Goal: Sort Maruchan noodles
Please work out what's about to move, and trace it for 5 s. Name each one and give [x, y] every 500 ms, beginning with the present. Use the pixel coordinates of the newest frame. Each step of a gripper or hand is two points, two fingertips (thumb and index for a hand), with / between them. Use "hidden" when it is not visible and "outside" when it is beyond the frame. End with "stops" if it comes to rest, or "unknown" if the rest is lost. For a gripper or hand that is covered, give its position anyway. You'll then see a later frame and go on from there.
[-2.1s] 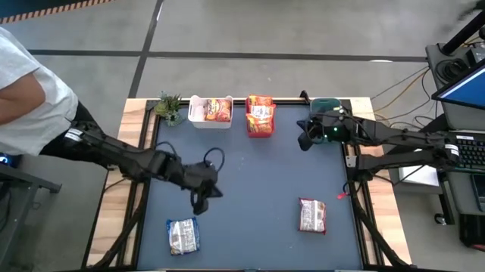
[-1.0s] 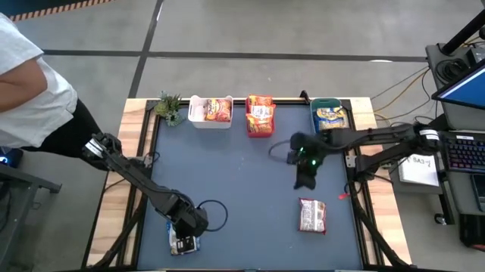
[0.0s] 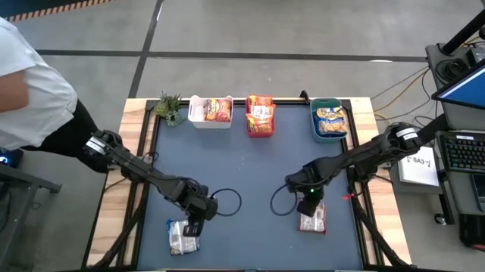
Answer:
dark red and white noodle packet: [311, 216] [281, 182] [280, 184] [275, 188] [274, 188] stops
robot's left gripper: [202, 219]/[202, 219] [210, 207]/[210, 207] [234, 195]/[234, 195] [241, 192]/[241, 192] [243, 183]/[243, 183] [244, 175]/[244, 175] [260, 179]/[260, 179] [263, 188]/[263, 188] stops
robot's right gripper: [313, 207]/[313, 207] [283, 182]/[283, 182] [303, 176]/[303, 176] [273, 173]/[273, 173] [283, 172]/[283, 172] [295, 174]/[295, 174] [296, 181]/[299, 178] [288, 185]/[294, 180] [285, 186]/[292, 182] [277, 187]/[282, 183] [274, 187]/[276, 184]

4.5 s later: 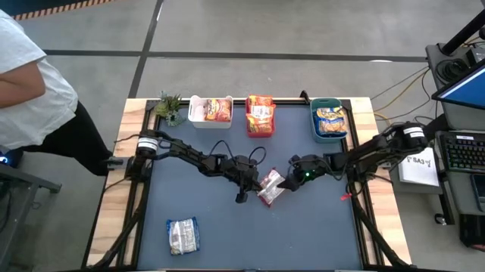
dark red and white noodle packet: [271, 187] [271, 187] [271, 187] [269, 179] [268, 172] [268, 173] [265, 174] [264, 173] [264, 173] [257, 161] [211, 119]
robot's left gripper: [260, 191]/[260, 191] [260, 190]/[260, 190] [260, 190]/[260, 190] [260, 184]/[260, 184] [258, 178]/[257, 183] [259, 163]/[257, 175] [263, 160]/[263, 173] [263, 166]/[262, 176] [262, 169]/[262, 174] [255, 163]/[255, 167] [223, 122]/[225, 127]
robot's right gripper: [277, 187]/[282, 183] [274, 187]/[276, 184] [275, 186]/[276, 185] [273, 178]/[273, 175] [272, 172]/[273, 169] [273, 174]/[273, 170] [270, 177]/[270, 172] [268, 176]/[268, 170] [269, 179]/[269, 168] [275, 171]/[276, 157] [276, 169]/[277, 156]

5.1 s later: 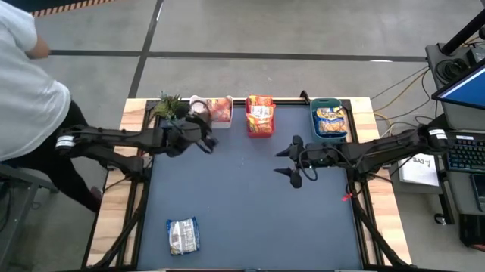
dark red and white noodle packet: [199, 110] [197, 101] [195, 92] [199, 96] [198, 100] [197, 102] [195, 104] [196, 106] stops
robot's left gripper: [211, 113]/[214, 117] [189, 101]/[194, 102] [192, 98]/[196, 99] [195, 102]/[200, 103] [194, 102]/[201, 103] [193, 103]/[202, 106] [201, 111]/[209, 116] [188, 101]/[196, 105] [189, 103]/[196, 106] [191, 104]/[197, 106] [194, 102]/[195, 102]

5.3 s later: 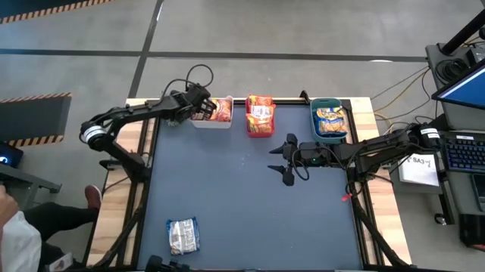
blue and white noodle packet: [183, 236] [183, 236] [183, 236] [183, 236] [187, 229] [209, 196] [223, 177] stops
bottle with white cap: hidden hidden hidden hidden hidden hidden [33, 178] [64, 209] [86, 228] [97, 228] [103, 228]
hand on the left: outside outside outside outside outside outside [23, 168]/[42, 181] [48, 210]/[72, 213] [59, 241]/[84, 236] [48, 255]/[71, 247] [44, 267]/[61, 261]
hand on the right: [2, 193]/[5, 187] [1, 192]/[3, 186] [1, 193]/[2, 188] outside outside outside [9, 182]/[19, 180] [23, 217]/[33, 214] [32, 237]/[42, 234] outside outside
robot's left gripper: [196, 102]/[196, 102] [195, 102]/[195, 102] [214, 141]/[214, 141] [192, 209]/[192, 209] [180, 234]/[180, 234] [203, 199]/[203, 199] [218, 184]/[218, 184] [217, 185]/[217, 185] [214, 185]/[214, 185] stops
robot's right gripper: [267, 166]/[269, 154] [267, 166]/[269, 154] [267, 166]/[269, 154] [267, 165]/[269, 154] [267, 165]/[269, 153] [266, 163]/[267, 152] [252, 175]/[254, 166] [243, 180]/[248, 174] [235, 177]/[241, 170] [230, 180]/[236, 172] [226, 180]/[231, 173]

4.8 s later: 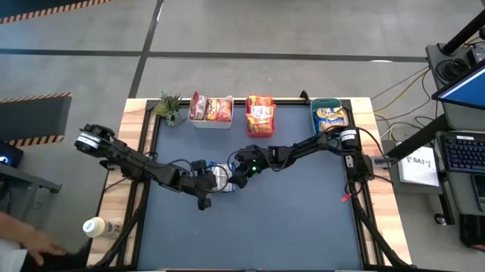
hand on the left: [41, 264]/[64, 254] [47, 270]/[59, 269] outside outside outside outside outside outside outside outside outside
robot's right gripper: [227, 181]/[232, 173] [227, 178]/[230, 173] [227, 178]/[230, 174] [227, 177]/[229, 174] [233, 175]/[235, 171] [238, 177]/[240, 174] [231, 177]/[237, 170] [225, 181]/[228, 174] stops

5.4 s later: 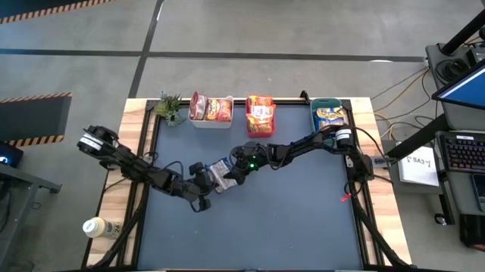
blue and white noodle packet: [223, 175] [223, 175] [232, 161] [276, 114] [304, 98] [319, 112] stops
robot's right gripper: [224, 177]/[225, 175] [225, 177]/[226, 174] [233, 168]/[234, 165] [269, 127]/[272, 122] [309, 105]/[310, 100] [327, 104]/[326, 99] [323, 110]/[322, 104] [324, 109]/[323, 104] [322, 111]/[322, 105] [326, 109]/[326, 104] [327, 110]/[328, 104]

